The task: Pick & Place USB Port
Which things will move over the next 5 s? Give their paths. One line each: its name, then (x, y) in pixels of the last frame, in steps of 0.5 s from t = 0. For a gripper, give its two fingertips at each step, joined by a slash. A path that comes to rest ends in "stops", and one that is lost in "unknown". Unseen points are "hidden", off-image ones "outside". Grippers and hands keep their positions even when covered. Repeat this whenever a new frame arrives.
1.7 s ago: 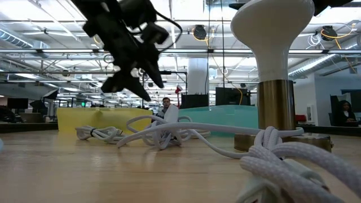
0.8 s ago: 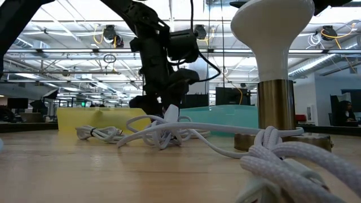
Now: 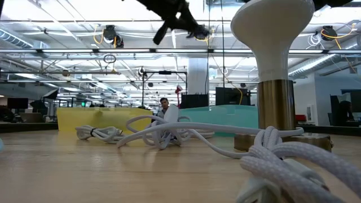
black coiled cable: (199, 32) (207, 14) (213, 4) (214, 1) hidden (204, 5) hidden hidden hidden hidden (242, 83)
robot's left gripper: (202, 32)/(202, 32) (210, 5)/(211, 5) outside outside outside (210, 6)/(210, 6) outside outside outside outside (195, 3)/outside
robot's right gripper: outside outside outside outside outside outside outside outside outside (218, 43)/(218, 43) (239, 82)/(239, 82)

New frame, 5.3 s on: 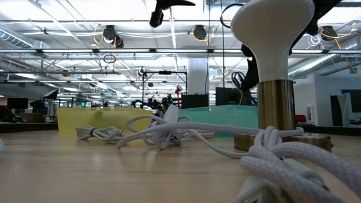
robot's left gripper: (195, 3)/outside (195, 4)/outside (194, 6)/(196, 1) (177, 21)/(178, 16) (152, 44)/(152, 40) (121, 68)/(121, 64) (125, 70)/(125, 66) (128, 70)/(128, 66) (132, 68)/(133, 64) (134, 69)/(134, 66) (150, 64)/(152, 60)
robot's right gripper: (242, 90)/(242, 90) (234, 90)/(234, 90) (233, 94)/(235, 96) (221, 43)/(224, 53) outside/(229, 10) outside/(300, 14) outside outside outside (337, 32)/(337, 33) (250, 66)/(251, 66)

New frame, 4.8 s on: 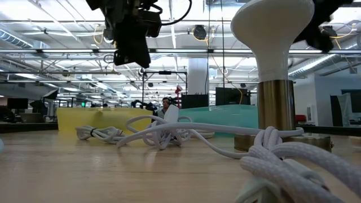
dark cable with teal tie: hidden (241, 79) (239, 90) hidden hidden hidden hidden hidden hidden hidden hidden
light blue bundled cable: (1, 145) (1, 145) (1, 145) (1, 145) (1, 145) (1, 145) (1, 145) (1, 145) (1, 145) (12, 146) (24, 147)
robot's left gripper: (149, 66)/(150, 62) (149, 64)/(150, 60) (149, 64)/(150, 60) (150, 64)/(151, 61) (152, 72)/(155, 67) (154, 53)/(155, 43) (33, 66)/(19, 58) outside outside outside outside
robot's right gripper: (269, 49)/(270, 50) (240, 80)/(241, 81) (242, 95)/(243, 96) (236, 80)/(238, 83) outside outside outside outside outside outside outside

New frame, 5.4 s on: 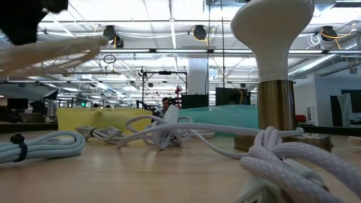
cream coiled cable: (45, 58) (109, 61) (121, 85) (120, 103) (118, 113) hidden hidden hidden hidden hidden hidden
robot's left gripper: (21, 60)/(22, 60) (94, 58)/(95, 58) (107, 88)/(107, 87) (91, 99)/(91, 99) (89, 98)/(95, 100) (129, 87)/(129, 87) (120, 100)/(120, 100) (104, 113)/(104, 113) (109, 113)/(109, 113) (115, 112)/(115, 112) (125, 108)/(125, 108)

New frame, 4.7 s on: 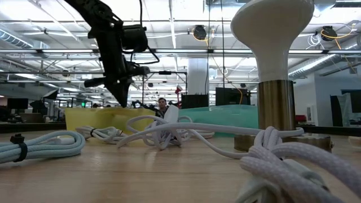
beige coiled cable: (358, 142) (358, 142) (358, 142) (358, 142) (358, 142) (358, 142) (358, 142) (358, 142) (358, 142) (358, 137) (356, 110)
robot's left gripper: (127, 107)/(127, 107) (129, 106)/(129, 106) (120, 108)/(120, 108) (111, 115)/(111, 115) (121, 106)/(121, 106) (165, 29)/(165, 29) (153, 13)/(153, 13) (149, 16)/(149, 14) (141, 8)/(142, 6) (137, 0)/outside (136, 0)/outside

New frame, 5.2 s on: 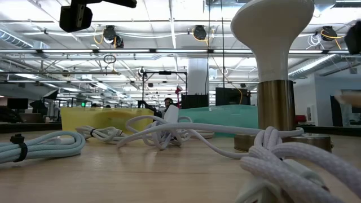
beige coiled cable: (355, 100) hidden (191, 33) (165, 31) (151, 32) (147, 29) (150, 31) (118, 67) (119, 81) (119, 96) (120, 105)
robot's left gripper: (137, 1)/(137, 1) (129, 16)/(129, 15) (121, 20)/(121, 19) (82, 26)/(82, 26) (74, 30)/(82, 19) (109, 24)/(115, 7) (146, 28)/(149, 14) (117, 59)/(119, 57) (125, 86)/(127, 84) (108, 106)/(115, 103) (105, 86)/(112, 80)
robot's right gripper: outside outside/(345, 0) (233, 22)/(234, 23) (175, 57)/(176, 57) (169, 43)/(169, 43) (166, 40)/(166, 40) (168, 42)/(169, 42) outside/(167, 1) outside outside outside

